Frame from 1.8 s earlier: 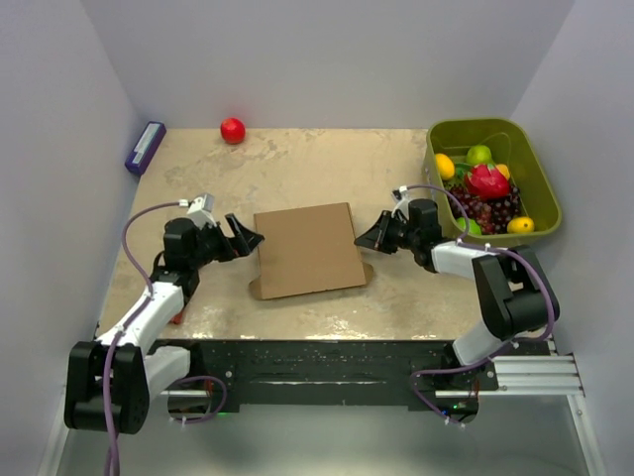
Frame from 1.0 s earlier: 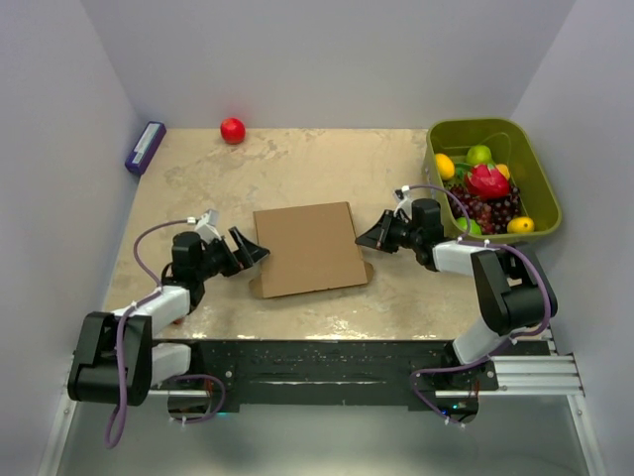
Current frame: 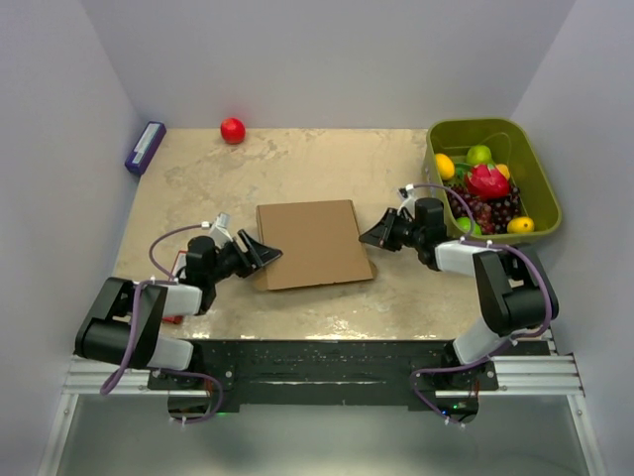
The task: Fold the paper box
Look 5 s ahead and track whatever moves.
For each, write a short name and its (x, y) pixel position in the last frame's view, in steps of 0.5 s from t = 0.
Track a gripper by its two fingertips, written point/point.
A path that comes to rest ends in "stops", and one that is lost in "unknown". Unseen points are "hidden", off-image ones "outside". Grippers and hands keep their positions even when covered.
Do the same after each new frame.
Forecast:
robot's left gripper: (269, 258)/(280, 251) (276, 256)/(286, 249) (274, 260)/(282, 251) (271, 262)/(278, 251) (269, 260)/(276, 250) (268, 259)/(274, 249) (262, 257)/(267, 246) (262, 259)/(263, 247) (262, 257)/(261, 245) (261, 253)/(261, 242) (240, 234)/(254, 228)
robot's right gripper: (361, 239)/(363, 239) (343, 239)/(369, 232) (297, 289)/(319, 259) (299, 294)/(315, 265) (304, 283)/(316, 261) (304, 281)/(320, 255) (334, 220)/(368, 205) (354, 230)/(375, 238) (345, 232)/(355, 246) (348, 238)/(352, 250) (356, 240)/(357, 257)

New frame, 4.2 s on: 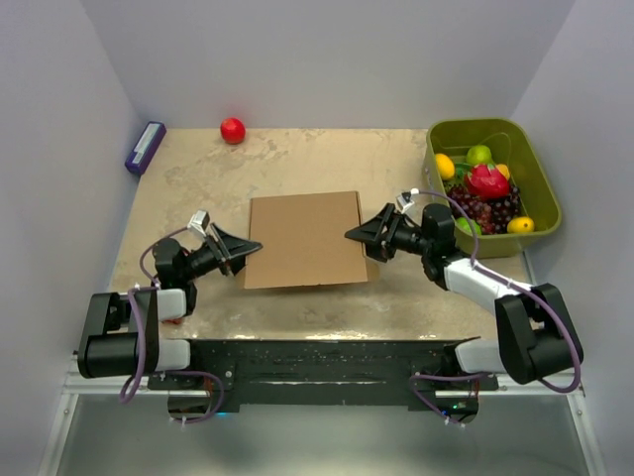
brown cardboard box: (306, 242) (312, 238) (318, 234) (322, 232) (323, 233) (323, 233) (323, 233) (323, 235) (321, 239) (323, 247) (325, 248)
robot's left gripper: (262, 256)/(261, 244) (255, 239)/(262, 231) (225, 234)/(245, 229) (223, 213)/(246, 225) (249, 214)/(268, 231) (255, 215)/(270, 226) (269, 221)/(271, 222) (269, 216)/(269, 216) (267, 219)/(267, 219) (266, 222)/(266, 222) (247, 241)/(269, 249)
robot's right gripper: (346, 235)/(352, 246) (350, 239)/(353, 253) (362, 240)/(362, 258) (367, 237)/(364, 258) (366, 236)/(363, 257) (365, 236)/(362, 258) (365, 237)/(361, 259) (363, 233)/(362, 265) (366, 234)/(368, 265) (368, 236)/(374, 267) (375, 246)/(386, 274)

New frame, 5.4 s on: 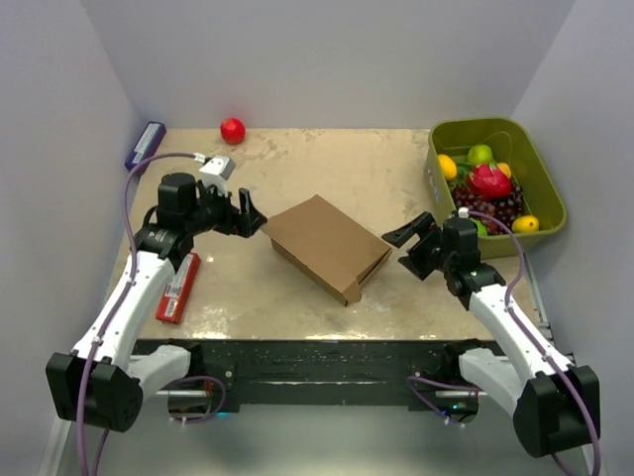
brown cardboard box: (326, 248) (325, 248) (323, 251) (323, 253) (324, 253) (322, 253) (318, 253) (322, 252) (325, 251) (319, 256) (303, 238)
robot's left gripper: (239, 210)/(266, 218) (253, 204)/(276, 208) (259, 213)/(281, 218) (268, 234)/(288, 238) (266, 231)/(290, 237) (251, 222)/(278, 227) (250, 221)/(275, 224) (266, 234)/(285, 233) (282, 235)/(293, 234) (276, 243)/(285, 237) (256, 235)/(259, 224)
robot's right gripper: (384, 236)/(399, 258) (368, 248)/(388, 263) (370, 268)/(388, 280) (369, 271)/(389, 286) (362, 266)/(381, 283) (359, 270)/(364, 277) (363, 274)/(364, 276) (366, 275)/(367, 277) (370, 276)/(372, 278) (366, 252)/(389, 261) (369, 246)/(398, 237)

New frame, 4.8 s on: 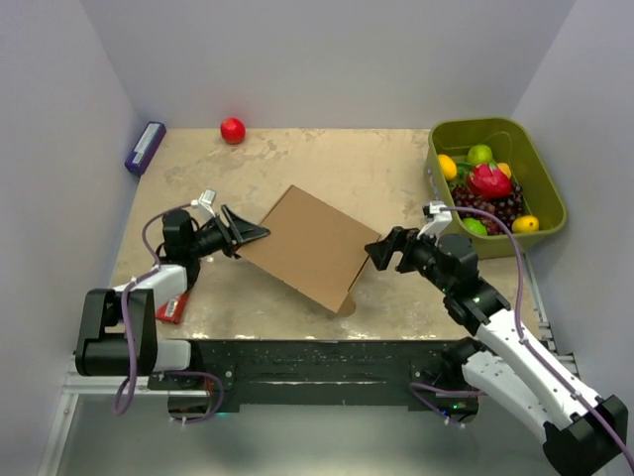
brown cardboard box: (310, 248) (289, 219) (286, 215) (298, 230) (302, 233) (296, 234) (287, 250) (274, 291) (267, 312) (267, 308) (268, 306)
robot's left gripper: (263, 240)/(268, 230) (243, 236)/(239, 221) (244, 245)/(235, 228) (254, 254)/(248, 236) (257, 246)/(255, 228) (253, 245)/(255, 225) (237, 224)/(244, 205) (214, 222)/(224, 204) (206, 220)/(221, 204) (196, 216)/(214, 200) (186, 214)/(208, 200)
robot's right gripper: (366, 246)/(394, 242) (369, 240)/(400, 229) (339, 262)/(364, 235) (340, 256)/(362, 226) (340, 268)/(354, 241) (345, 267)/(350, 256) (335, 275)/(339, 263) (330, 273)/(335, 262) (329, 278)/(336, 261) (331, 285)/(348, 254) (352, 277)/(371, 250)

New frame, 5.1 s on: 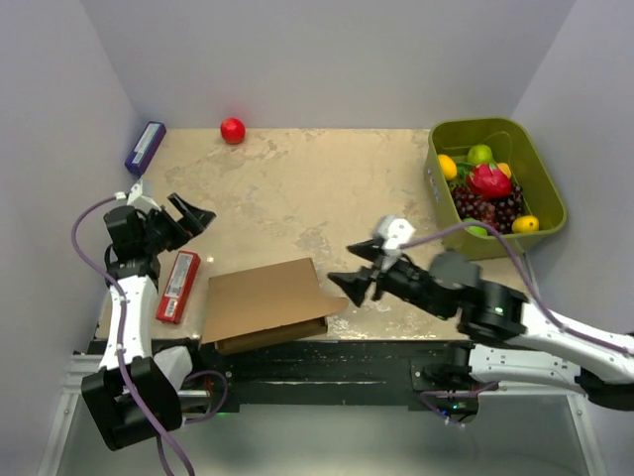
brown cardboard box: (268, 305) (271, 314) (290, 288) (296, 282) (299, 281) (301, 281) (310, 278) (312, 274) (317, 271) (320, 274) (321, 276)
robot's left gripper: (191, 228)/(212, 214) (214, 257)/(235, 244) (247, 212)/(269, 205) (234, 199)/(260, 195) (233, 248)/(254, 242) (227, 254)/(248, 247) (225, 263)/(247, 254) (240, 282)/(256, 270) (256, 272)/(268, 262) (256, 281)/(271, 270) (257, 285)/(272, 273)
robot's right gripper: (326, 274)/(344, 248) (286, 322)/(301, 304) (299, 274)/(316, 265) (324, 249)/(348, 240) (321, 255)/(335, 249) (331, 248)/(334, 247) (344, 244)/(346, 244) (350, 242)/(352, 242) (354, 240)/(355, 240) stops

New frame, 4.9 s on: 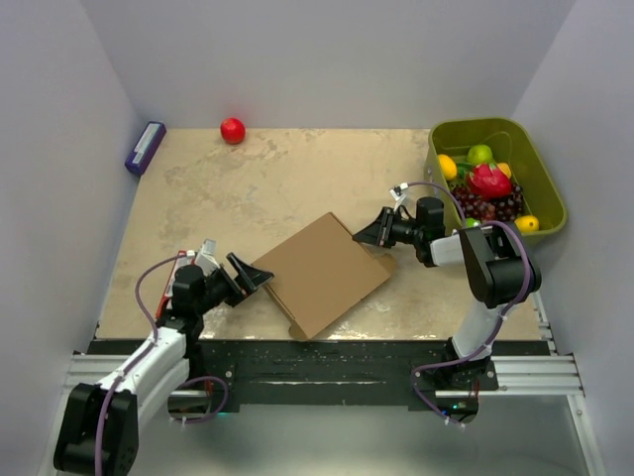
brown cardboard box: (321, 276) (322, 275) (322, 274) (324, 274) (325, 273) (320, 269) (310, 266) (302, 262) stops
robot's left gripper: (256, 286)/(271, 274) (257, 282)/(271, 271) (259, 280)/(272, 269) (262, 285)/(276, 273) (279, 287)/(292, 275) (280, 273)/(288, 262) (268, 271)/(270, 257) (258, 269)/(255, 254) stops
robot's right gripper: (354, 238)/(355, 238) (356, 237)/(357, 237) (356, 236)/(358, 236) (357, 236)/(358, 236) (357, 235)/(358, 235) (357, 234)/(363, 236) (357, 226)/(378, 214) (331, 231)/(354, 204) (306, 284)/(325, 245) (302, 323)/(310, 288) (307, 313)/(309, 284)

